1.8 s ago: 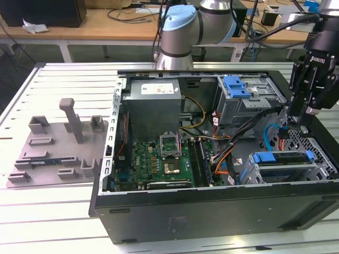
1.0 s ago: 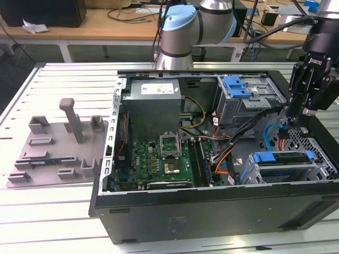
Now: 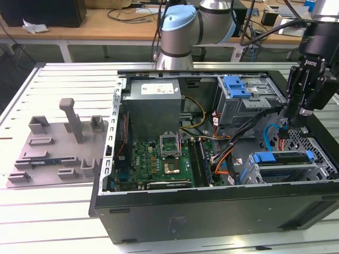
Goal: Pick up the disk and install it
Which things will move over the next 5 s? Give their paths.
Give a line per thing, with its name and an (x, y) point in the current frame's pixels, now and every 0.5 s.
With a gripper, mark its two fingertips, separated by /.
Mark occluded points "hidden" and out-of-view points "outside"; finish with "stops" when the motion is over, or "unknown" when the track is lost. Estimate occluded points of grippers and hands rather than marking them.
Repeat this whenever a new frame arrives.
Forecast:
gripper: (289, 118)/(297, 125) (288, 119)/(295, 126) (288, 121)/(294, 126) (288, 121)/(294, 126) stops

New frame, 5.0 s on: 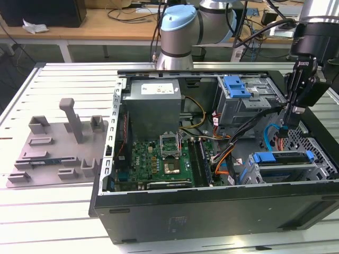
black power cable connector: (284, 134) (283, 134) (283, 134) (283, 134) (283, 134) (283, 135) (284, 136) (287, 139) (289, 143) (291, 145) (291, 145)
gripper: (290, 123)/(291, 124) (287, 124)/(288, 125) (287, 125)/(288, 126) (288, 125)/(289, 127) (289, 126)/(291, 127) (290, 126)/(291, 128) (288, 129)/(289, 131) (289, 134)/(290, 136) (292, 141)/(293, 143) stops

